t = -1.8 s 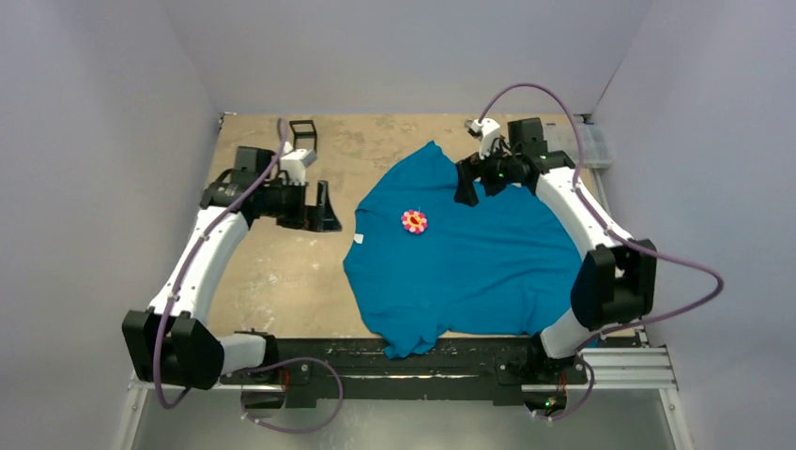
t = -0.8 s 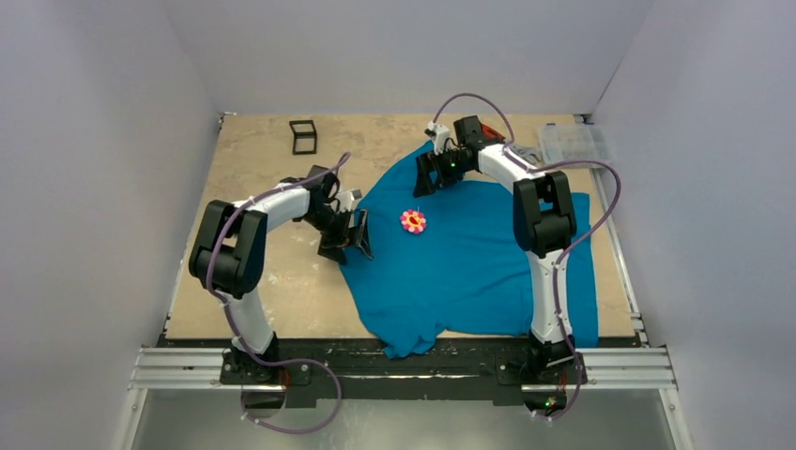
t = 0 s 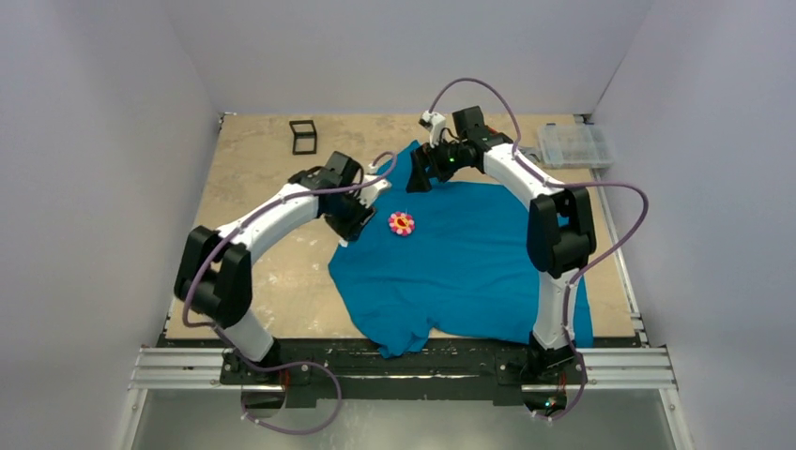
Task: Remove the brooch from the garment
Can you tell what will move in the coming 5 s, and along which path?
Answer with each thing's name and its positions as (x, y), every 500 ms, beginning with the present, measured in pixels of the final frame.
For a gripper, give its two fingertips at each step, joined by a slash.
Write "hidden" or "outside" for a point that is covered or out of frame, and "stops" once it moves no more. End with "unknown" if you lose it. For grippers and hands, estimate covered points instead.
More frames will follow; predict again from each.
pink flower brooch: (402, 224) (398, 235) (394, 248) (392, 251) (392, 251) (393, 252) hidden hidden hidden (391, 244) (392, 242)
robot's left gripper: (346, 230)/(355, 239) (358, 235)/(359, 237) (347, 268)/(348, 270) (373, 237)/(382, 247) (378, 248)/(392, 251) (371, 238)/(383, 249) (386, 243)/(386, 258) (396, 243)/(394, 258) (395, 245)/(395, 249) stops
robot's right gripper: (408, 190)/(426, 177) (444, 180)/(463, 175) (447, 205)/(464, 201) (432, 221)/(441, 219) (409, 236)/(412, 235) (407, 245)/(409, 245) (407, 247)/(410, 247) (410, 255)/(413, 254) (412, 255)/(416, 255) stops

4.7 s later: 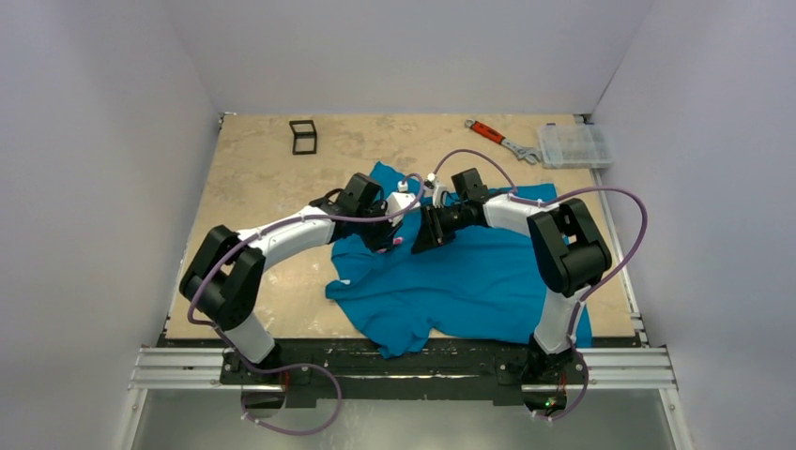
pink flower brooch: (391, 244) (393, 240) (397, 239) (399, 241) (402, 243) (403, 258) (405, 264) (405, 264) (404, 261) (401, 256) (398, 254)
robot's left gripper: (391, 243)/(392, 246) (393, 238)/(394, 240) (394, 233)/(396, 235) (397, 225)/(399, 227) (399, 239)/(400, 241) (403, 256)/(405, 258) (401, 262)/(403, 266) (403, 263)/(404, 265) (401, 261)/(402, 263) (399, 255)/(400, 257) (397, 251)/(399, 254)

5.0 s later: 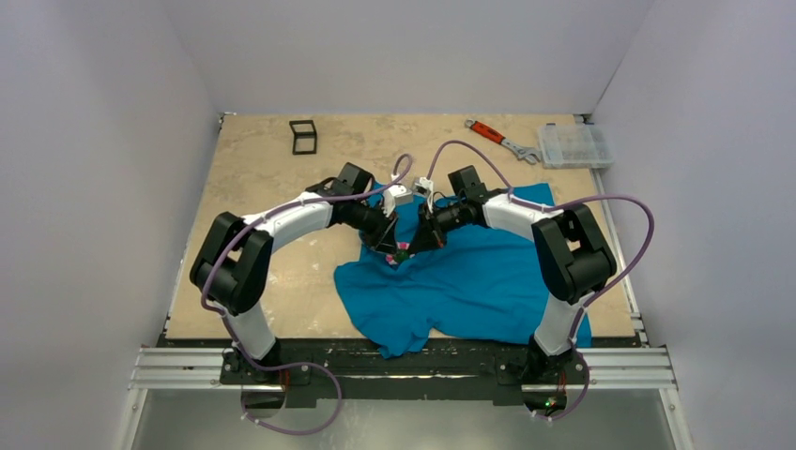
pink flower brooch: (398, 254) (397, 251) (400, 243) (402, 239) (405, 247) (410, 262) (416, 273) stops
robot's left gripper: (397, 249)/(399, 253) (387, 246)/(393, 250) (389, 247)/(395, 250) (393, 243)/(393, 244) (398, 245)/(398, 247) (398, 259)/(398, 261) (410, 267)/(410, 268) (405, 262)/(402, 273) (366, 228)/(380, 249) (386, 243)/(394, 245) (398, 253)/(402, 256)
robot's right gripper: (407, 251)/(407, 251) (405, 250)/(405, 249) (408, 243)/(409, 243) (408, 241)/(410, 239) (415, 247)/(421, 237) (417, 250)/(423, 246) (418, 268)/(418, 267) (418, 258)/(418, 258) (412, 249)/(413, 249) (420, 268)/(420, 267) (420, 273)/(420, 272)

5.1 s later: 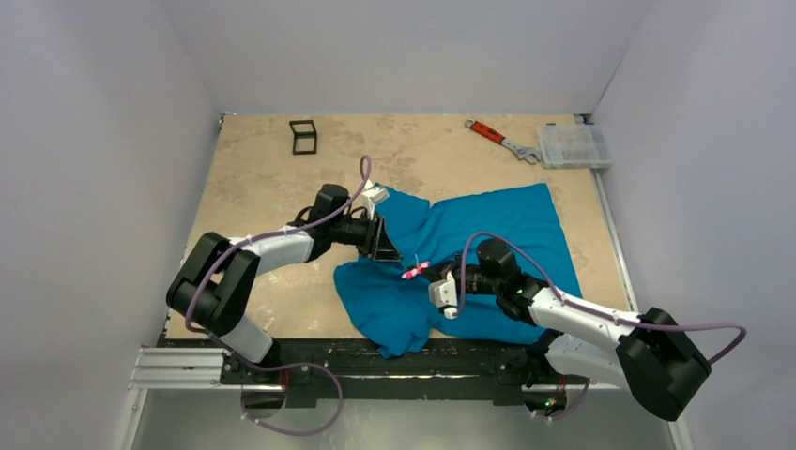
pink flower brooch: (415, 270) (415, 270) (415, 272) (414, 275) (418, 275) (420, 274) (418, 273) (410, 269) (400, 260) (404, 253) (408, 252)
robot's left gripper: (399, 254)/(402, 257) (406, 259)/(410, 261) (411, 268)/(411, 268) (404, 259)/(408, 259) (408, 248)/(400, 277) (426, 270)/(402, 283) (421, 275)/(411, 278) (409, 272)/(407, 273) (394, 255)/(394, 256) (402, 247)/(402, 247) (408, 245)/(409, 245)
robot's right gripper: (419, 272)/(419, 272) (418, 273)/(418, 272) (418, 270)/(418, 270) (422, 262)/(429, 233) (444, 246)/(459, 226) (458, 238)/(476, 226) (455, 239)/(473, 228) (450, 237)/(466, 225) (438, 241)/(449, 229) (416, 257)/(424, 239) (413, 256)/(414, 253)

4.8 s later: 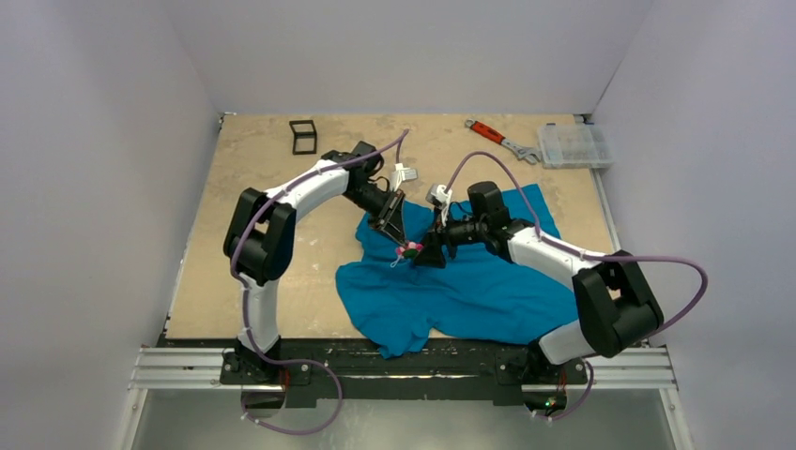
robot's left gripper: (407, 245)/(408, 245) (394, 244)/(399, 244) (380, 251)/(382, 270) (394, 252)/(393, 273) (400, 257)/(400, 260) (403, 255)/(403, 257) (404, 254)/(404, 255) (404, 256)/(404, 257) (403, 255)/(404, 257) (403, 255)/(404, 257) (375, 238)/(383, 245)
robot's right gripper: (412, 261)/(417, 246) (410, 254)/(410, 253) (407, 255)/(407, 254) (406, 263)/(406, 262) (408, 263)/(408, 262) (405, 264)/(406, 259) (403, 264)/(404, 258) (405, 263)/(405, 260) (405, 265)/(406, 259) stops

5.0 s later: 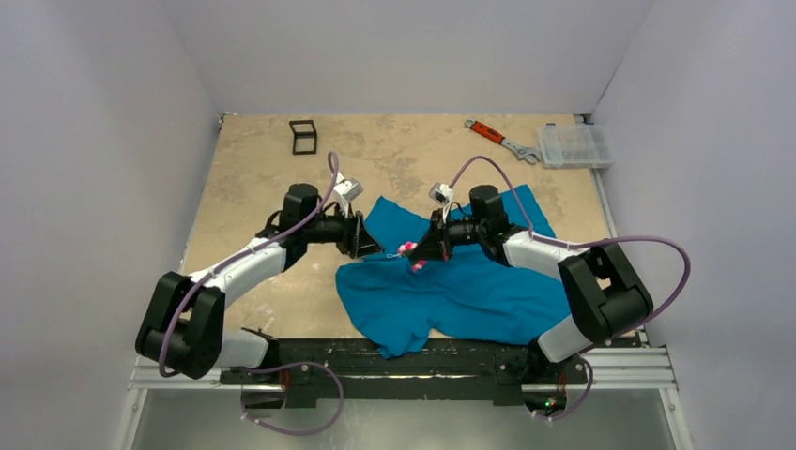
pink flower brooch: (412, 255) (410, 252) (414, 255) (418, 257) (420, 246) (418, 231) (414, 215) (412, 204) stops
robot's left gripper: (376, 240)/(384, 248) (390, 249)/(397, 258) (397, 259)/(397, 260) (393, 257)/(394, 258) (388, 257)/(391, 261) (376, 218)/(388, 246) (386, 195)/(396, 223) (403, 193)/(406, 208) (408, 195)/(410, 204) stops
robot's right gripper: (409, 255)/(409, 254) (407, 251)/(407, 250) (411, 254)/(411, 254) (415, 256)/(415, 255) (421, 252)/(421, 251) (413, 222)/(414, 221) (411, 204)/(411, 204) stops

